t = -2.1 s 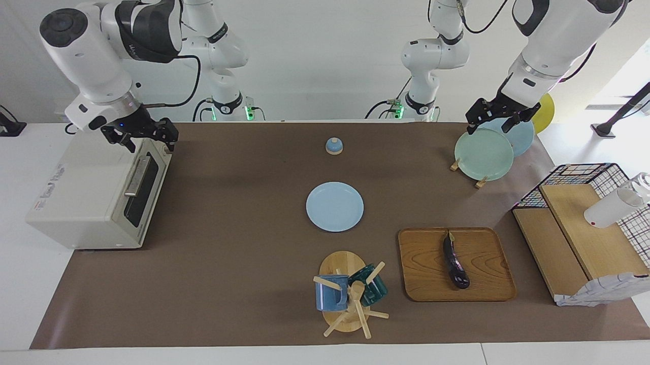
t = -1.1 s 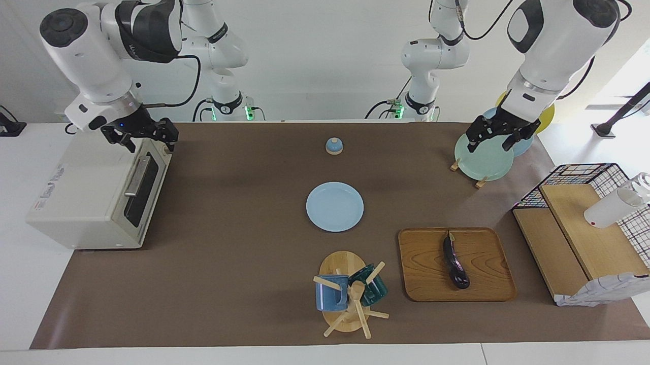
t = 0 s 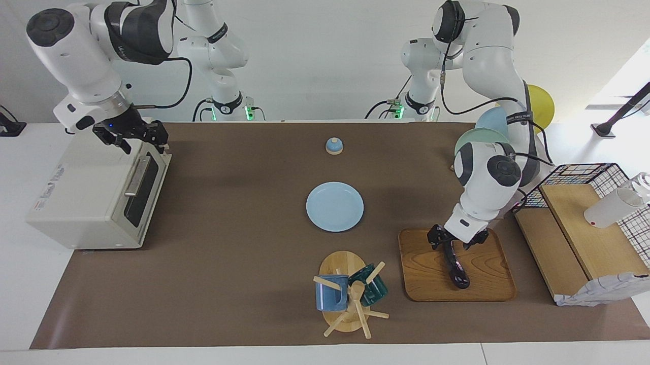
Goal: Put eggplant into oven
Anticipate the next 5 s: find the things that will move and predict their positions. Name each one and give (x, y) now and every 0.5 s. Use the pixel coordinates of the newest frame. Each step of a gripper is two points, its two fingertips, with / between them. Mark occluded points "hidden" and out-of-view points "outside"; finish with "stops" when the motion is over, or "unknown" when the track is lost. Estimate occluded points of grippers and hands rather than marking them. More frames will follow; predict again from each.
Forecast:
dark purple eggplant: (456, 262) (456, 262) (455, 263) (451, 254) (410, 223) (358, 203) (341, 203) (335, 205) (329, 206) stops
oven door with glass window: (146, 192) (146, 192) (146, 192) (146, 192) (147, 192) (158, 197) (171, 202) (176, 205) stops
robot's left gripper: (436, 249)/(466, 248) (435, 253)/(464, 254) (442, 255)/(456, 255) (443, 253)/(452, 254) (407, 208)/(417, 208) (345, 195)/(354, 196) (333, 200)/(341, 201) (329, 200)/(347, 201) (359, 195)/(388, 194) (449, 188)/(480, 187) (462, 152)/(494, 151)
robot's right gripper: (128, 151)/(161, 151) (150, 162)/(153, 162) (146, 167)/(147, 167) (142, 174)/(143, 174) (146, 175)/(146, 175) (180, 185)/(180, 185) (201, 200)/(201, 200) (208, 206)/(209, 206) (224, 205)/(231, 204) (293, 186)/(313, 184) (345, 194)/(373, 193)

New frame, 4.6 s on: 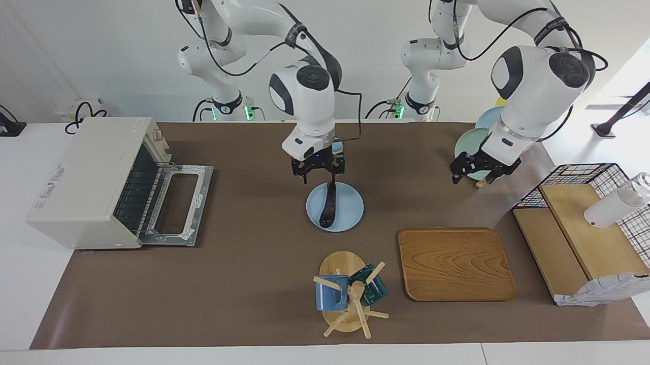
dark purple eggplant: (329, 206) (329, 206) (329, 206) (327, 203) (309, 196) (260, 191) (189, 191) (144, 195) (124, 197) (130, 194) (140, 190)
light blue plate: (335, 206) (335, 206) (335, 206) (333, 204) (316, 197) (267, 192) (198, 189) (155, 193) (134, 195) stops
robot's left gripper: (457, 181)/(488, 180) (462, 147)/(495, 147) stops
robot's right gripper: (307, 183)/(332, 182) (345, 198)/(373, 197) (355, 201)/(370, 199) (358, 202)/(360, 201) (343, 195)/(344, 195) (294, 195)/(295, 195) (226, 190)/(227, 190) (180, 189)/(181, 189) (158, 190)/(159, 190) (158, 189)/(165, 189) (171, 191)/(179, 190)

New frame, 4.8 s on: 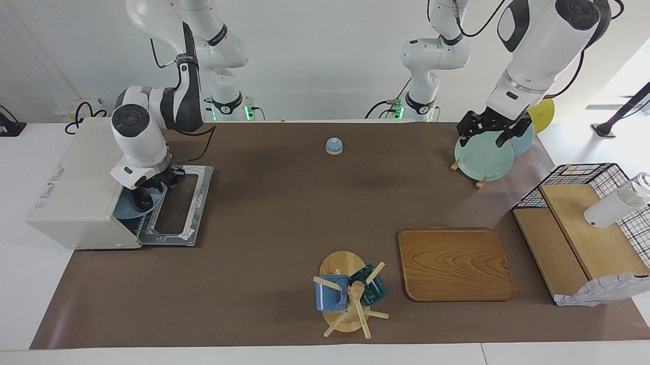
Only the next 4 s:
dark purple eggplant: (140, 191) (140, 190) (140, 190) (140, 190) (134, 189) (127, 189) hidden hidden hidden
light blue plate: (136, 194) (138, 193) (138, 193) (138, 193) (132, 192) (122, 191) stops
oven door with glass window: (177, 205) (177, 205) (177, 205) (177, 205) (171, 202) (156, 196) (146, 192) stops
robot's right gripper: (161, 190)/(170, 190) (204, 200)/(204, 200) (215, 211)/(215, 211) (208, 211)/(208, 211) (202, 204)/(202, 204) (163, 184)/(164, 183) (144, 176)/(146, 175) (126, 147)/(158, 142) (129, 140)/(167, 137)

